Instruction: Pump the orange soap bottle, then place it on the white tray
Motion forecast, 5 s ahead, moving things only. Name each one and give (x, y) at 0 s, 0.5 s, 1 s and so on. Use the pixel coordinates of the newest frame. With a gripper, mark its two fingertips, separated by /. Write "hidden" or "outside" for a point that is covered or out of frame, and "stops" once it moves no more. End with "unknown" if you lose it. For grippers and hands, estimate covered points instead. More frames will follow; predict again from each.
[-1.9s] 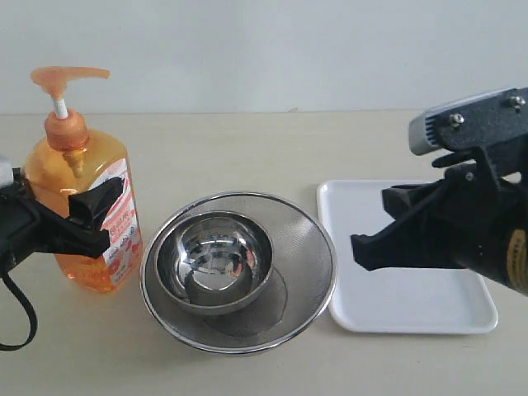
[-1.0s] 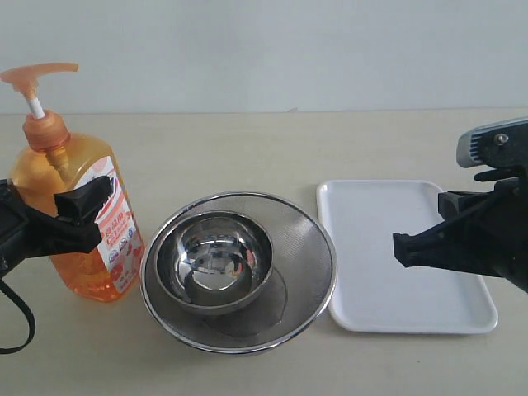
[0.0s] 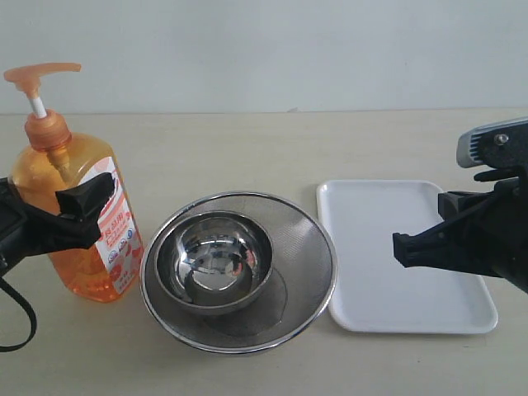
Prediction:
orange soap bottle: (78, 203) (78, 203) (78, 203) (78, 203) (78, 203) (76, 188) (77, 114) (139, 54) (196, 60) (304, 71) (382, 93)
robot's left gripper: (55, 172)/(109, 178) (49, 175)/(119, 187) (48, 177)/(121, 190) (50, 180)/(119, 192) (61, 182)/(110, 191) (61, 179)/(109, 188) (25, 71)/(81, 82) outside outside/(211, 4) (276, 25)/(334, 42) (374, 53)/(435, 73)
robot's right gripper: (438, 201)/(438, 201) (436, 202)/(436, 202) (434, 204)/(434, 204) (432, 205)/(432, 205) (430, 207)/(430, 207) (441, 199)/(441, 199) outside outside outside outside outside

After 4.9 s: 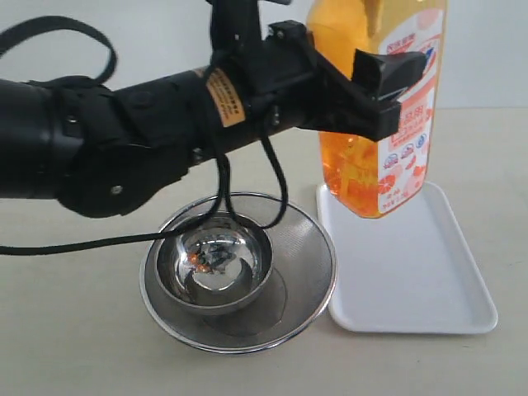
orange soap bottle: (378, 82) (398, 137) (405, 165) (402, 172) (407, 181) (407, 184) (410, 185) (407, 185) stops
robot's left gripper: (356, 42)/(417, 62) (394, 100)/(448, 121) (384, 140)/(433, 164) (385, 139)/(434, 164) (392, 146)/(440, 174) (394, 137)/(448, 168) (391, 127)/(464, 166) (369, 122)/(447, 160) (329, 109)/(410, 150) (299, 145)/(391, 208) (211, 178)/(243, 195)

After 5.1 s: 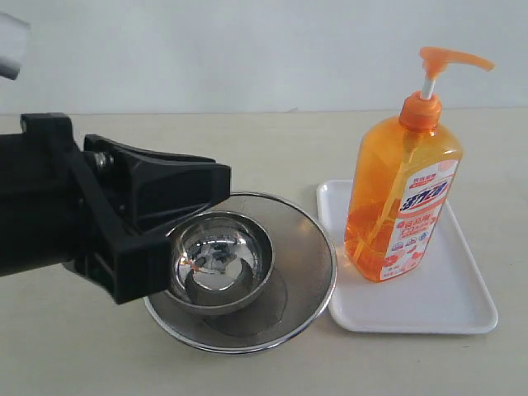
robot's left gripper: (210, 171)/(224, 178) (181, 201)/(185, 203) (45, 151)/(50, 152) outside outside outside outside stops

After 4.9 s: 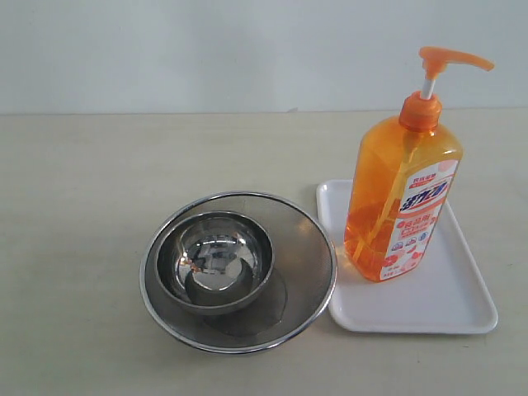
robot's right gripper: outside outside (452, 32)/(452, 32) (447, 33)/(447, 33) outside outside outside outside outside outside outside

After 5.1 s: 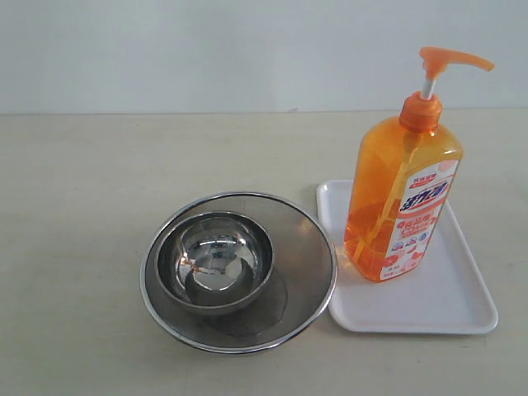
orange soap bottle: (404, 185) (404, 185) (404, 185) (404, 185) (404, 185) (404, 184) (403, 182) (391, 192) (393, 200) stops
robot's right gripper: outside outside outside (468, 87)/(520, 84) (400, 127)/(463, 115) (387, 130)/(447, 121) (400, 121)/(432, 117) (405, 101)/(413, 98) (370, 115)/(439, 90) (395, 136)/(451, 126) (364, 146)/(435, 129)

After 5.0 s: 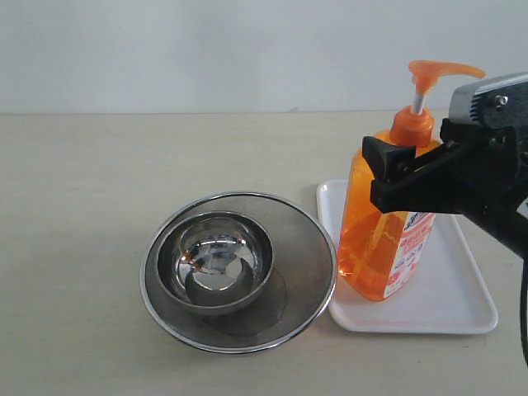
orange soap bottle: (394, 200) (394, 197) (396, 195) (403, 193) (409, 187) (414, 182) stops
robot's right gripper: (364, 144)/(435, 127) (381, 124)/(415, 118) (375, 119)/(408, 109) (383, 125)/(414, 110) (395, 92)/(421, 73) (395, 110)/(409, 91) (399, 114)/(408, 95) (399, 124)/(406, 105) (395, 128)/(408, 95) (398, 117)/(423, 89) (390, 106)/(422, 88)

